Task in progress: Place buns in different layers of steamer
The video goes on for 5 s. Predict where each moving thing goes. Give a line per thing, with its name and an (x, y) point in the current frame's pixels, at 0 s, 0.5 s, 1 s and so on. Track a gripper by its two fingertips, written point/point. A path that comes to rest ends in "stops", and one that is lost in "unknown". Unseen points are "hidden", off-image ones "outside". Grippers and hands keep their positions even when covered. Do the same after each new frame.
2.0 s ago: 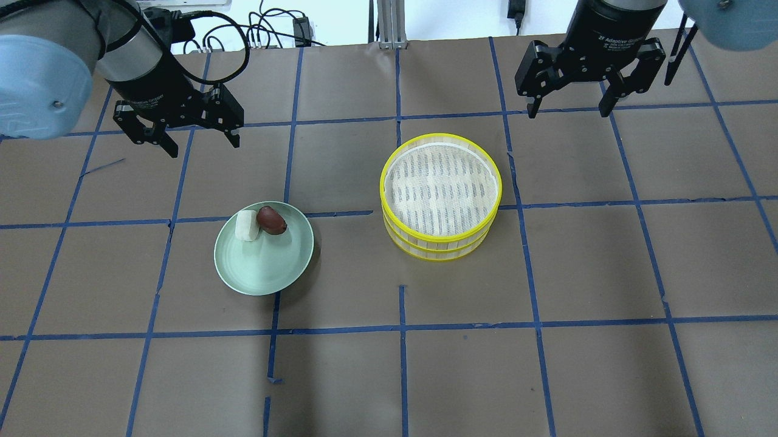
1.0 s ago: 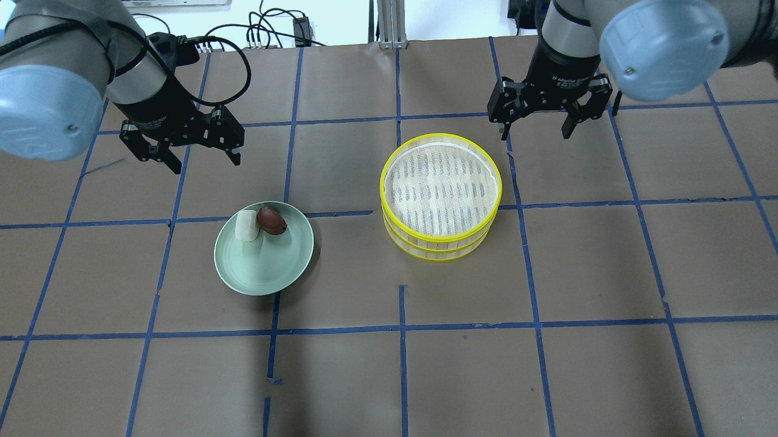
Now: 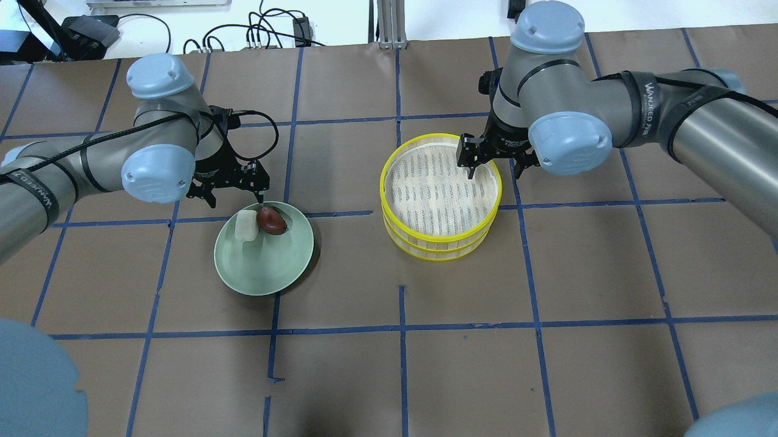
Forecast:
yellow-rimmed upper steamer tier: (440, 189) (447, 181) (455, 173) (474, 163) (567, 142) (625, 130) (629, 132) (626, 133) (625, 135) (624, 136) (599, 134)
white bun: (246, 225) (246, 225) (246, 225) (245, 225) (245, 225) (243, 222) (254, 206) (275, 186) (368, 178) (440, 176) (460, 180)
robot's left gripper: (217, 205)/(260, 200) (219, 212)/(259, 208) (223, 216)/(255, 212) (224, 215)/(253, 212) (230, 216)/(249, 214) (240, 215)/(242, 215) (226, 188)/(228, 187) (258, 170)/(260, 170) (360, 167)/(362, 166) (402, 178)/(418, 169) (342, 163)/(386, 152)
robot's right gripper: (471, 173)/(516, 173) (482, 179)/(506, 180) (495, 179)/(499, 179) (535, 157)/(540, 157) (636, 120)/(641, 120) (703, 109)/(709, 108) (702, 112)/(707, 111) (698, 112)/(704, 111) (697, 114)/(703, 112) (696, 115)/(702, 114) (680, 117)/(686, 116)

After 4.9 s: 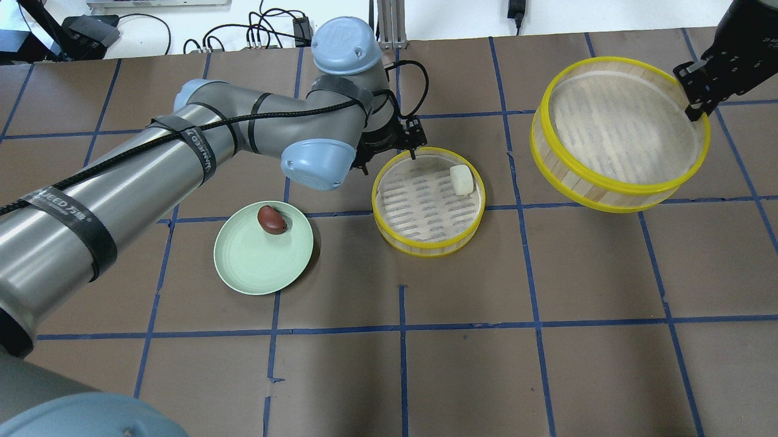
yellow-rimmed upper steamer tier: (620, 134) (542, 139) (447, 157) (439, 169) (432, 181) (430, 185) stops
dark brown bun: (271, 220) (271, 220) (271, 220) (271, 220) (271, 220) (268, 194) (270, 169) (310, 156) (350, 143) (399, 144) (428, 155)
robot's left gripper: (370, 170)/(408, 157) (285, 173)/(328, 167) (253, 209)/(295, 203) (250, 222)/(293, 217) (255, 228)/(288, 224) (264, 199)/(273, 198) (268, 173)/(274, 172) (283, 163)/(288, 162) (342, 143)/(346, 142) (404, 140)/(409, 138) (387, 141)/(425, 128)
robot's right gripper: (691, 115)/(696, 114) (611, 126)/(616, 125) (513, 150)/(518, 150) (489, 168)/(493, 168) (489, 177)/(493, 177) (488, 182)/(492, 182) (485, 184)/(494, 183) (480, 161)/(527, 161) (553, 104)/(615, 104) (581, 85)/(651, 85) (560, 96)/(626, 96)

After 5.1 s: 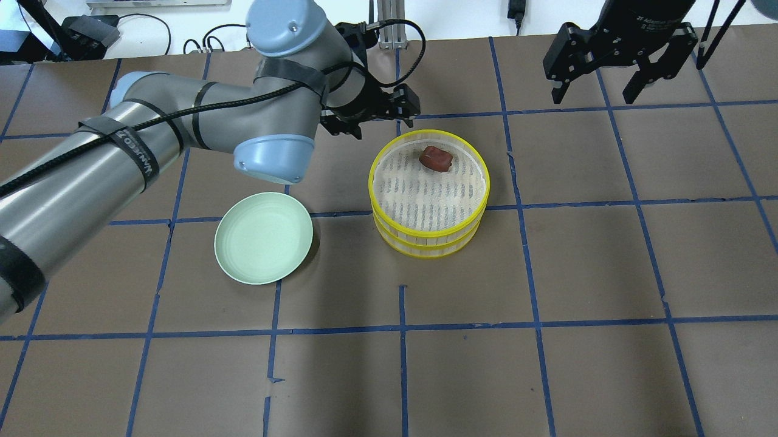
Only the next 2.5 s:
robot's left gripper: (363, 134)/(409, 122) (243, 132)/(293, 125) (173, 154)/(230, 149) (165, 163)/(224, 157) stops
robot's right gripper: (557, 98)/(623, 99) (514, 107)/(580, 106) (516, 119)/(581, 118) (529, 116)/(593, 117) (529, 112)/(593, 113) (529, 110)/(594, 110)

